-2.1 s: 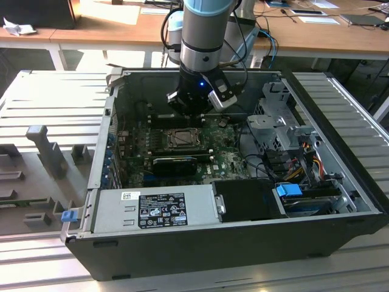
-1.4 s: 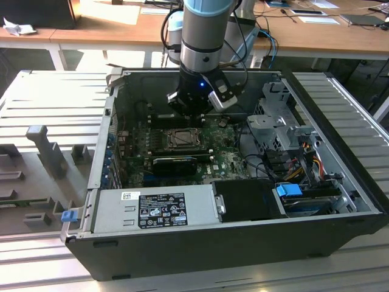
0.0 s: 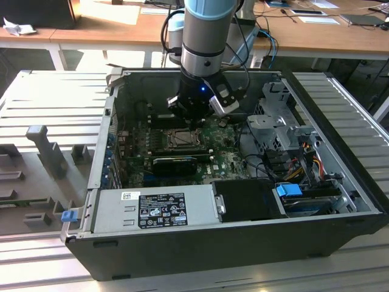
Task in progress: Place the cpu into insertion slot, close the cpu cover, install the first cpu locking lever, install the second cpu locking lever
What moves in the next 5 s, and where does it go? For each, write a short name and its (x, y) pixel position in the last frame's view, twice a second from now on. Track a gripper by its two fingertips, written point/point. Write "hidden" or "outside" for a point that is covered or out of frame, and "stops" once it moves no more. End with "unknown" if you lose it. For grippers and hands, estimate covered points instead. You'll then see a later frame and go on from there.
gripper: (192, 129)/(192, 129) (192, 132)/(192, 132) (193, 137)/(193, 137) (193, 142)/(193, 142) (186, 142)/(186, 142) (183, 145)/(183, 145) (177, 147)/(177, 147) (173, 148)/(172, 148) (169, 148)/(169, 148) stops

